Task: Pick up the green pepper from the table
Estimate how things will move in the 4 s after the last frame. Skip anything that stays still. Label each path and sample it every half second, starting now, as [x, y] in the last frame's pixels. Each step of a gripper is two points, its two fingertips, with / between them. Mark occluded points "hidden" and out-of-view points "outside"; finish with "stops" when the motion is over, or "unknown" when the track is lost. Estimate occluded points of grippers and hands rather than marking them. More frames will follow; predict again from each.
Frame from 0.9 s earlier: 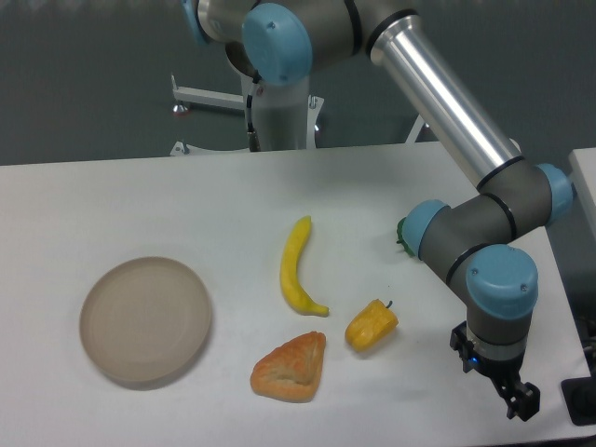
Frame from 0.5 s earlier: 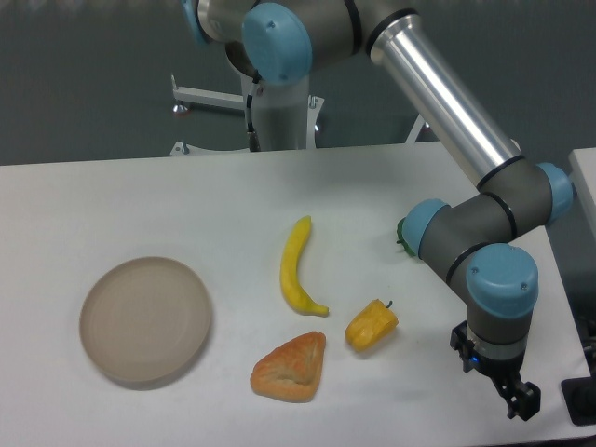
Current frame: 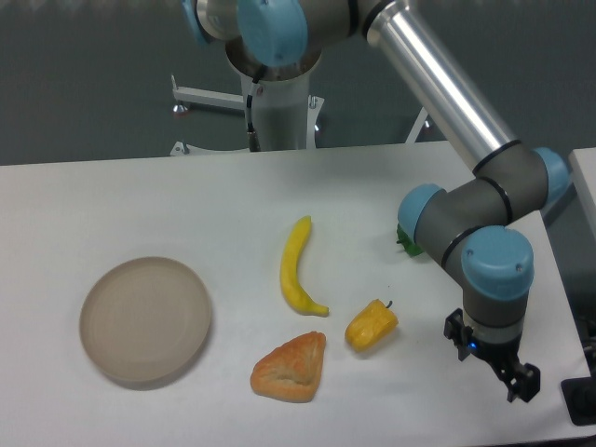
green bell pepper: [423, 232] [423, 232] [423, 232] [423, 232] [423, 232] [422, 233] [428, 237] [452, 248] [478, 264]
gripper: [514, 396]/[467, 359] [511, 319]/[464, 288] [483, 265]/[446, 230] [457, 243]/[424, 208] [449, 242]/[418, 208] [445, 243]/[414, 209] [435, 234]/[429, 228] [462, 244]/[455, 238] [499, 264]/[491, 257]

